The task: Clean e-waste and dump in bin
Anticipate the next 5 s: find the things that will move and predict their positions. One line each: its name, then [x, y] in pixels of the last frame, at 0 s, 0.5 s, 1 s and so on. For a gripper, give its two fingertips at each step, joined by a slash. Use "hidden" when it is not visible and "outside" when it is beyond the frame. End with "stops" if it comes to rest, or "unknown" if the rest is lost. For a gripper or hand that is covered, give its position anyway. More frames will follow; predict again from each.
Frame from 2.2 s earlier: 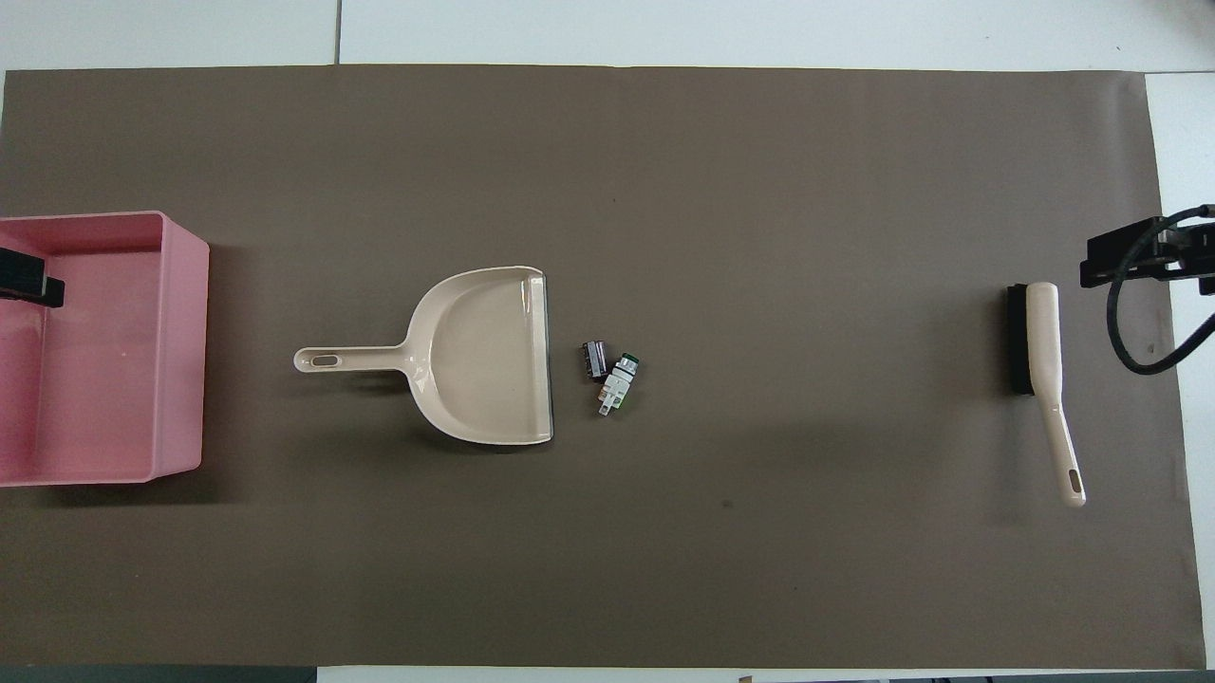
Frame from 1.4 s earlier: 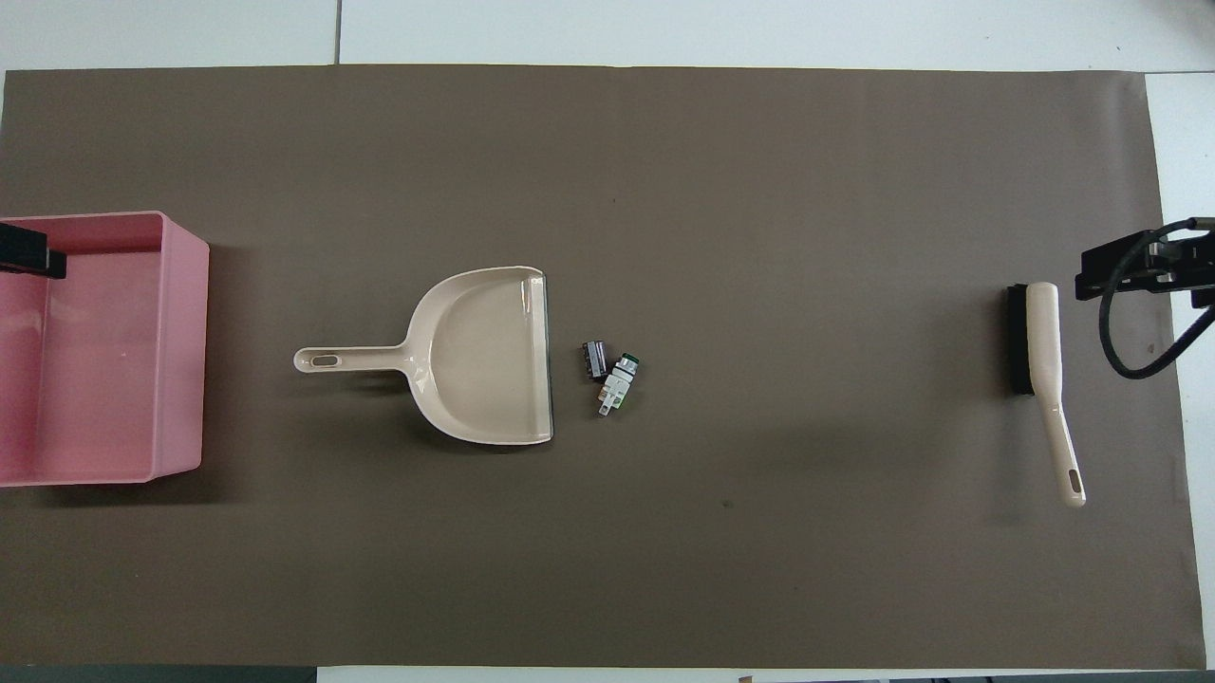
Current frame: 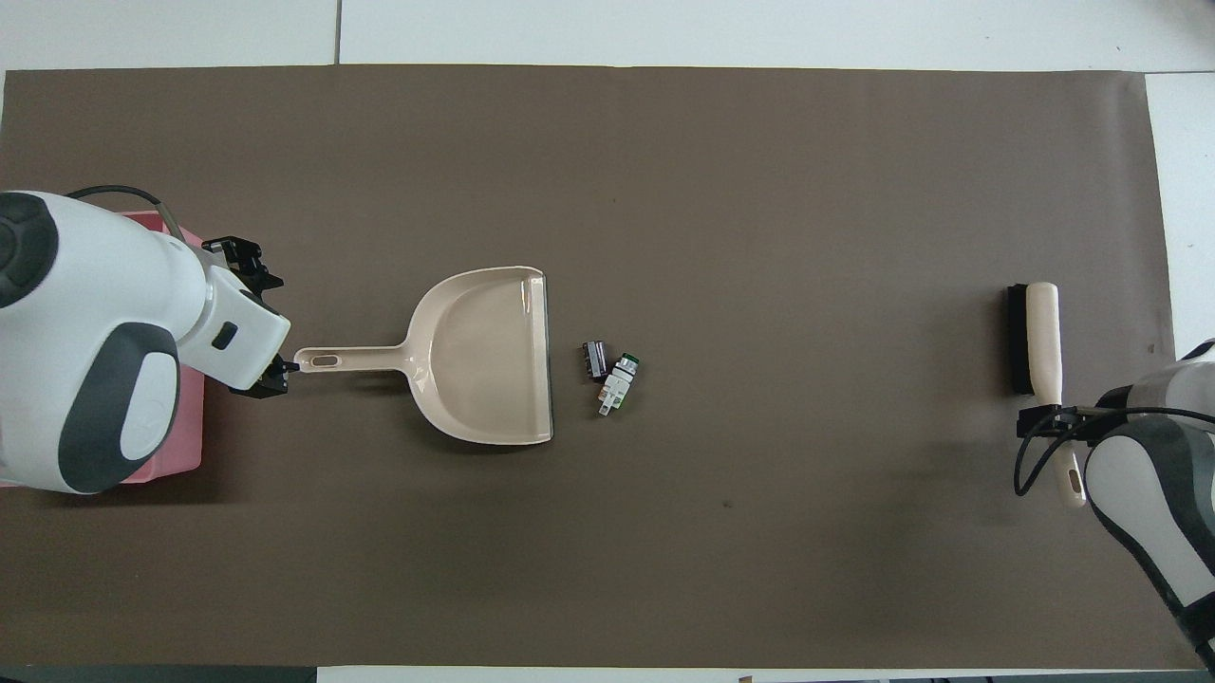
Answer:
beige dustpan: [461, 355] [461, 355] [461, 355] [460, 347] [445, 337] [431, 337] [447, 349] [455, 354] [456, 355] [454, 355] [447, 347]
beige hand brush with black bristles: [1046, 379] [1046, 379] [1028, 371] [931, 371] [829, 382] [742, 399] [667, 414] [624, 421] [552, 416] [502, 407] [590, 375]
black cylindrical capacitor: [596, 359] [596, 359] [596, 359] [596, 359] [596, 359] [596, 359] [596, 359] [584, 359] [491, 350] [438, 343] [424, 334]
white and green push-button switch: [617, 385] [617, 385] [617, 385] [617, 385] [617, 385] [617, 385] hidden hidden [492, 387] [477, 385] [465, 376]
robot's left gripper: [291, 364]/[276, 288] [355, 387]/[345, 318] [365, 387]/[356, 324] [368, 377]/[364, 347] [347, 363]/[343, 339] [330, 360]/[327, 335] [349, 368]/[347, 344] [356, 375]/[355, 351] stops
robot's right gripper: [1092, 434]/[1025, 426] [1067, 434]/[1033, 430] [1052, 428]/[1032, 427] [955, 415]/[933, 416] [838, 452]/[816, 451] [745, 462]/[724, 459] [675, 479]/[655, 478] [649, 484]/[630, 486] [571, 484]/[552, 486] [501, 465]/[481, 465] [549, 470]/[527, 470]

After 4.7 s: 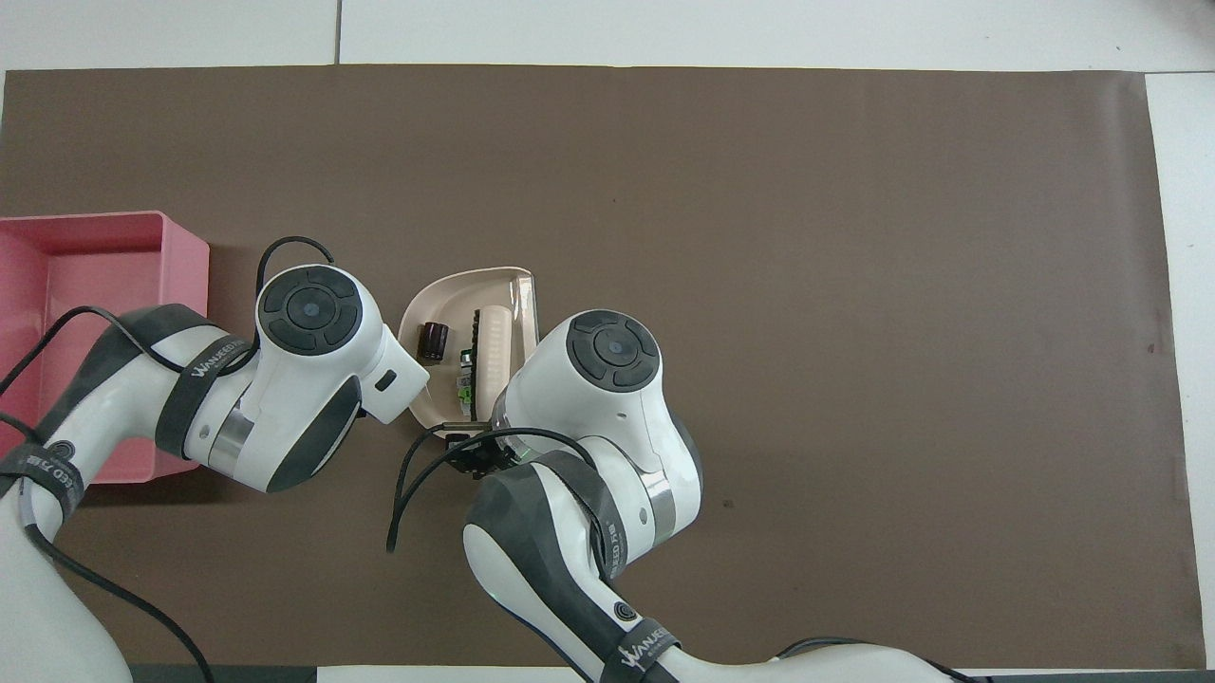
beige dustpan: [454, 355] [443, 343] [351, 320] [183, 302] [38, 323] [10, 362] [6, 368] hidden [6, 345] [98, 340] [291, 357]
beige hand brush with black bristles: [490, 402] [652, 358] [893, 338] [1041, 358] [1053, 379] [1047, 386] stops
black cylindrical capacitor: [433, 341] [419, 329] [329, 307] [167, 289] hidden [0, 345] hidden hidden hidden hidden hidden
white and green push-button switch: [467, 383] [464, 371] [377, 352] [214, 338] [39, 362] [8, 388] [135, 397] [136, 398] [137, 398] hidden hidden
robot's left gripper: [357, 376]/[356, 352] [354, 369]/[351, 345] [257, 350]/[255, 324] [67, 335]/[65, 307] outside outside outside outside outside outside [170, 364]/[173, 335]
robot's right gripper: [503, 472]/[483, 472] [630, 454]/[607, 453] [919, 393]/[896, 392] [1080, 414]/[1059, 415] [1076, 433]/[1055, 434] [1074, 440]/[1054, 442] [1077, 443]/[1058, 445] [1083, 443]/[1054, 445] [1134, 401]/[1056, 407] [1176, 301]/[1075, 302] outside/[1119, 297]

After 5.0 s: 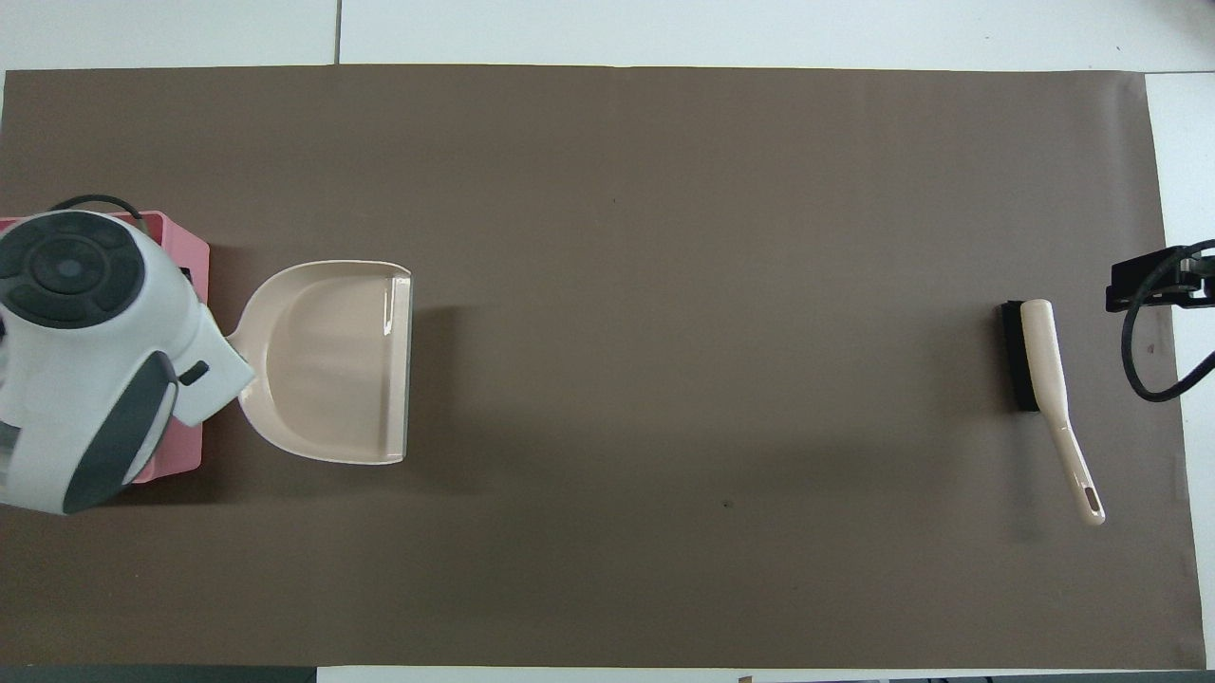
beige dustpan: [306, 359] [410, 370] stops
robot's left gripper: [186, 365]/[189, 337] [304, 374]/[306, 349] [312, 380]/[315, 353] [248, 401]/[224, 328] [191, 398]/[123, 347] [164, 360]/[76, 360] [57, 325]/outside [46, 322]/outside [65, 310]/outside [73, 313]/outside [53, 314]/outside
robot's right gripper: outside/[1120, 295] outside/[1108, 292] [1212, 306]/[1097, 296] outside/[1107, 301] outside/[1102, 300] stops

